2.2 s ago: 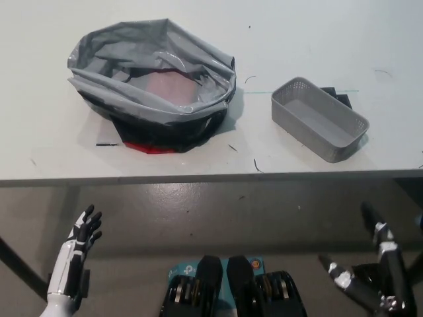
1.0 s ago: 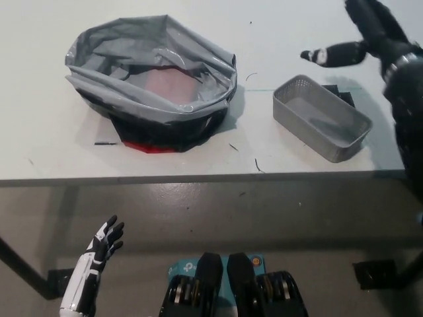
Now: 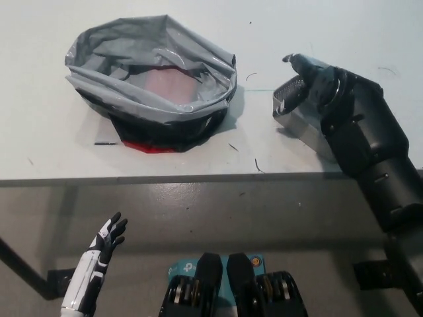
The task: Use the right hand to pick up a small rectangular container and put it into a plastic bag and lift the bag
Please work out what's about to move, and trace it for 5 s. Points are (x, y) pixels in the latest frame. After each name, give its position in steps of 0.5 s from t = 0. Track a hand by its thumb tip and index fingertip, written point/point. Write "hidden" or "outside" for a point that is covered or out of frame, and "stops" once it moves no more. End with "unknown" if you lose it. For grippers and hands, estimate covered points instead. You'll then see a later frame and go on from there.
small grey rectangular container: (321, 119) (321, 119) (321, 119) (321, 119) (321, 119) (322, 117) (321, 111) (318, 100) (309, 77) (280, 26) (204, 12)
left hand: (109, 237)/(120, 213) (109, 239)/(120, 215) (110, 240)/(121, 216) (111, 242)/(122, 218) (112, 243)/(123, 218) (111, 243)/(123, 219) (111, 241)/(123, 216) (111, 239)/(123, 214) (112, 239)/(124, 215) (114, 247)/(125, 216) (120, 251)/(130, 219)
right hand: (278, 112)/(283, 60) (288, 106)/(296, 48) (290, 109)/(301, 52) (290, 117)/(303, 63) (295, 124)/(307, 72) (297, 128)/(311, 82) (296, 110)/(318, 84) (297, 90)/(322, 85) (298, 59)/(322, 68) (284, 11)/(303, 27) (205, 0)/(227, 5)

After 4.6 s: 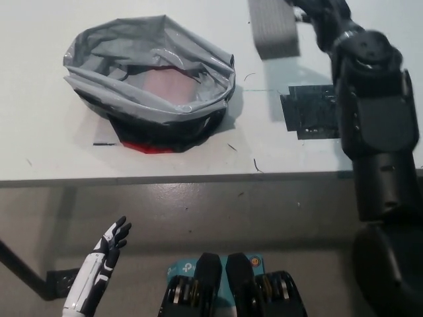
small grey rectangular container: (272, 13) (186, 12) (174, 61) (165, 79) (161, 78) (160, 77) (160, 77) (160, 77) (160, 78) (161, 78) (155, 81)
left hand: (114, 249)/(125, 217) (122, 251)/(132, 219) (126, 251)/(137, 219) (133, 249)/(144, 217) (139, 245)/(150, 215) (142, 244)/(153, 215) stops
right hand: (278, 0)/(296, 17) (186, 0)/(210, 1) (159, 52)/(183, 38) (140, 76)/(148, 34) (134, 83)/(127, 17) (146, 70)/(141, 0) (178, 65)/(189, 0) (197, 75)/(211, 14) (207, 98)/(223, 45) (210, 110)/(231, 65) (213, 96)/(231, 80)

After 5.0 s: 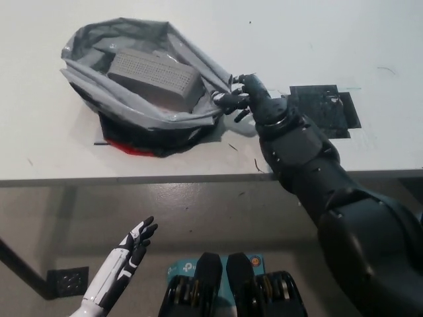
small grey rectangular container: (155, 81) (159, 81) (157, 77) hidden hidden hidden hidden hidden (210, 81) stops
grey and black plastic bag: (147, 87) (149, 86) (148, 77) (119, 36) (98, 3) (115, 4) (153, 26) (196, 60) (203, 86) stops
left hand: (142, 247)/(153, 217) (149, 246)/(155, 213) (155, 243)/(155, 209) (156, 246)/(157, 212) (158, 248)/(158, 214) (162, 249)/(158, 214) (160, 248)/(157, 214) stops
right hand: (213, 96)/(231, 80) (217, 67)/(233, 63) (210, 36)/(228, 28) outside outside outside outside (258, 25)/(274, 26) (262, 85)/(281, 84) (252, 69)/(266, 44) outside

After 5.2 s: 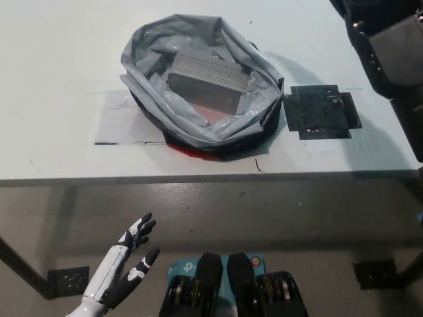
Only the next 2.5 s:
left hand: (158, 248)/(151, 213) (153, 236)/(152, 203) (145, 218)/(154, 190) (143, 213)/(149, 190) (141, 217)/(145, 193) (126, 226)/(130, 202)
right hand: outside (254, 9)/(297, 0) (325, 143)/(350, 71) (325, 265)/(357, 170) (311, 280)/(344, 211) (303, 288)/(332, 227)

